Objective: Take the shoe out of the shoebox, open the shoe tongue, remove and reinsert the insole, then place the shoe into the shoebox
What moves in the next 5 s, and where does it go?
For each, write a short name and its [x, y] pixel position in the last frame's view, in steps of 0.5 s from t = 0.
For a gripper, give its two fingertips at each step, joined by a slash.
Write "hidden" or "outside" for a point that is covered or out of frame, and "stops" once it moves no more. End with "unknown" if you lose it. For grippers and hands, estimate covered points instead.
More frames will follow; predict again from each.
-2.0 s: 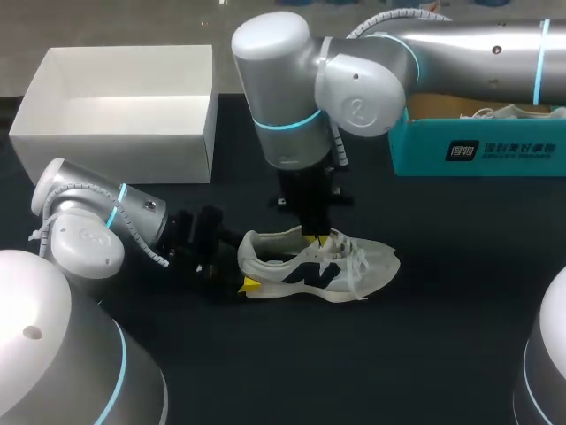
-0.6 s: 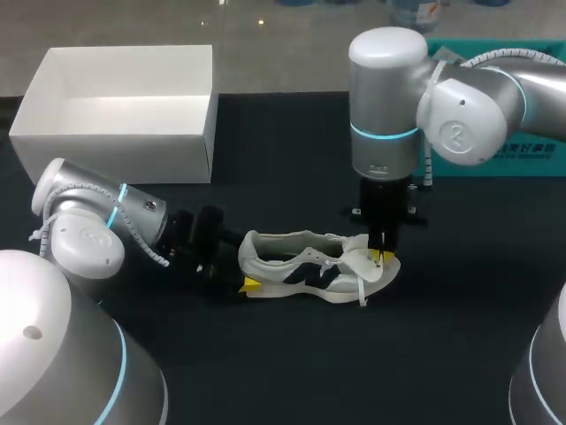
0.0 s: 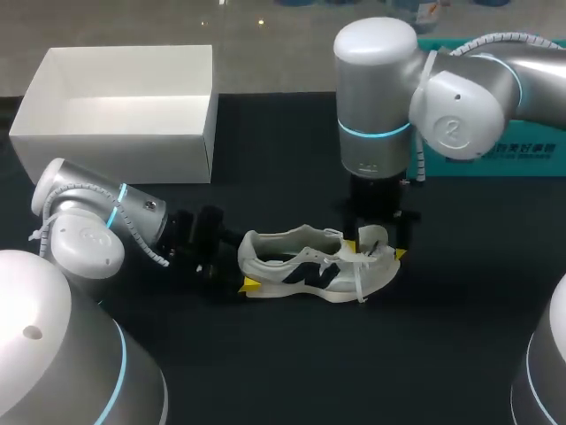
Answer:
robot's right gripper: [360, 252]/[394, 258] [318, 219]/[369, 219] [273, 224]/[319, 208] [274, 232]/[305, 203] [295, 227]/[306, 196] [294, 215]/[295, 212] [295, 214]/[295, 214] [292, 232]/[292, 232] [298, 255]/[298, 255] [303, 263]/[303, 263] [303, 261]/[303, 261]

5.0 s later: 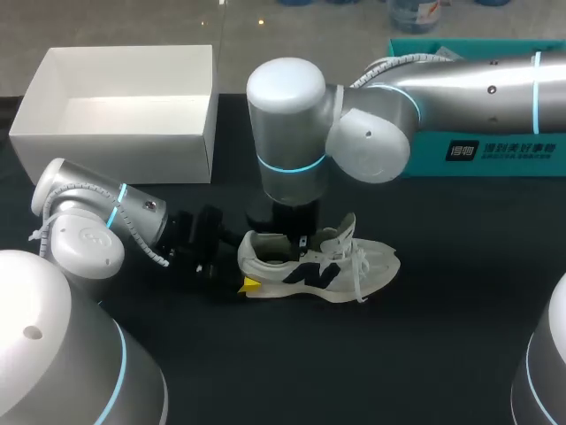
black insole with white logo: [317, 271] [317, 271] [317, 271] [317, 271] [317, 271] [316, 268] [316, 261] [311, 255] [304, 249] stops
robot's right gripper: [303, 261]/[303, 261] [305, 258]/[305, 258] [301, 270]/[303, 257] [302, 267]/[303, 265] [303, 268]/[303, 268] [300, 260]/[300, 260] [309, 250]/[309, 250] [308, 231]/[309, 231] [293, 232]/[293, 229] [293, 239]/[294, 228] [291, 231]/[291, 229]

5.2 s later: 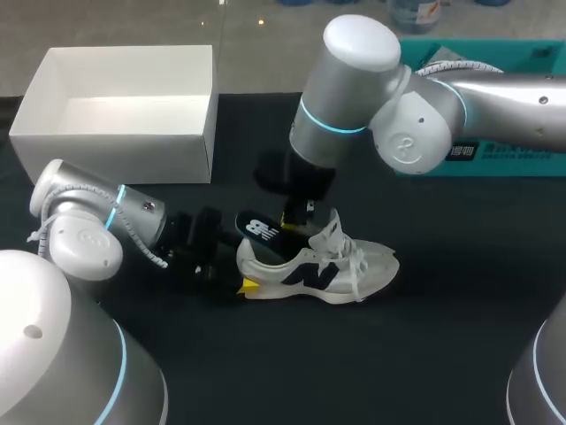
black insole with white logo: [303, 250] [303, 250] [303, 250] [302, 249] [297, 245] [290, 242] [290, 242] [289, 241] [283, 230] [274, 211] [275, 197]
robot's right gripper: [287, 228]/[287, 227] [273, 216]/[273, 212] [288, 229]/[287, 215] [280, 237]/[278, 224] [273, 223]/[273, 223] [268, 226]/[266, 219] [275, 236]/[273, 230] [280, 233]/[280, 231] [274, 223]/[274, 222] [266, 192]/[266, 191] [270, 182]/[269, 181]

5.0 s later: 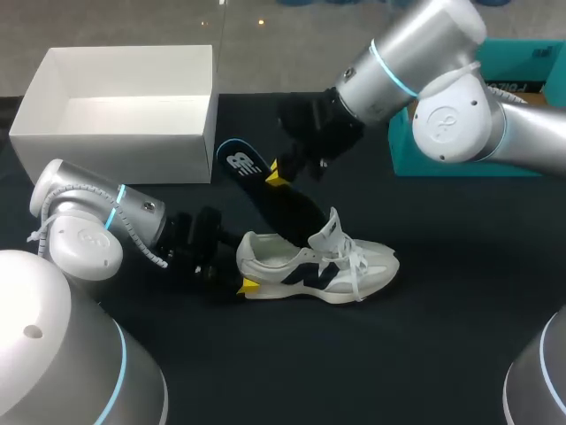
black insole with white logo: [275, 197] [275, 197] [271, 172] [284, 147] [291, 135] [300, 121] [317, 109] [327, 107] [332, 115] [335, 138] [340, 144]
robot's right gripper: [270, 182]/[269, 181] [270, 182]/[269, 181] [265, 157]/[265, 156] [287, 128]/[287, 127] [290, 129]/[290, 128] [305, 112]/[304, 111] [324, 89]/[324, 89] [326, 89]/[326, 88] [334, 97]/[334, 96] [338, 119]/[338, 118] [345, 125]/[345, 125]

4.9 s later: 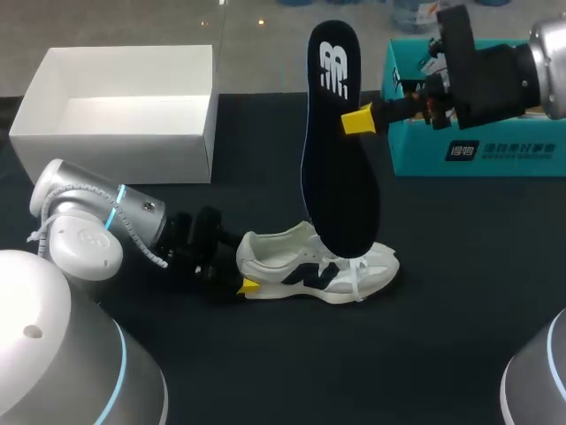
robot's left gripper: [259, 258]/[257, 287] [259, 258]/[258, 287] [259, 257]/[257, 289] [254, 252]/[250, 287] [253, 251]/[251, 286] [256, 246]/[253, 281] [259, 244]/[255, 279] [252, 239]/[249, 273] [253, 230]/[248, 264] stops

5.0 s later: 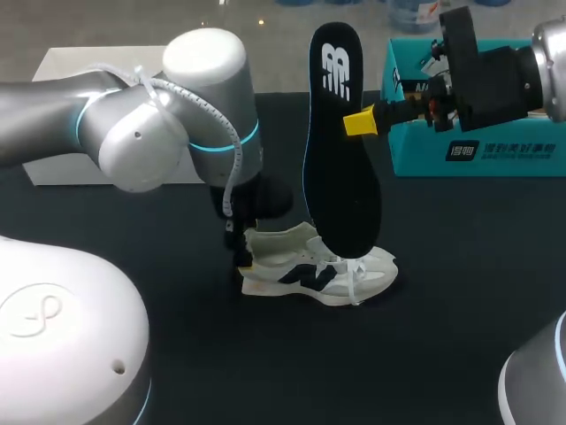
white sneaker with black logo: [316, 267] [316, 267] [316, 267] [315, 258] [314, 244] [313, 233] [310, 237] [298, 240] [296, 245] [297, 250] [298, 255]
robot's left gripper: [251, 229]/[247, 267] [266, 214]/[261, 252] [299, 211]/[296, 245] [310, 230]/[308, 243] [309, 237]/[309, 240] [306, 206]/[304, 208] [311, 212]/[308, 213] [307, 216]/[304, 216] [299, 227]/[297, 226] [308, 232]/[305, 231] [305, 234]/[302, 233]

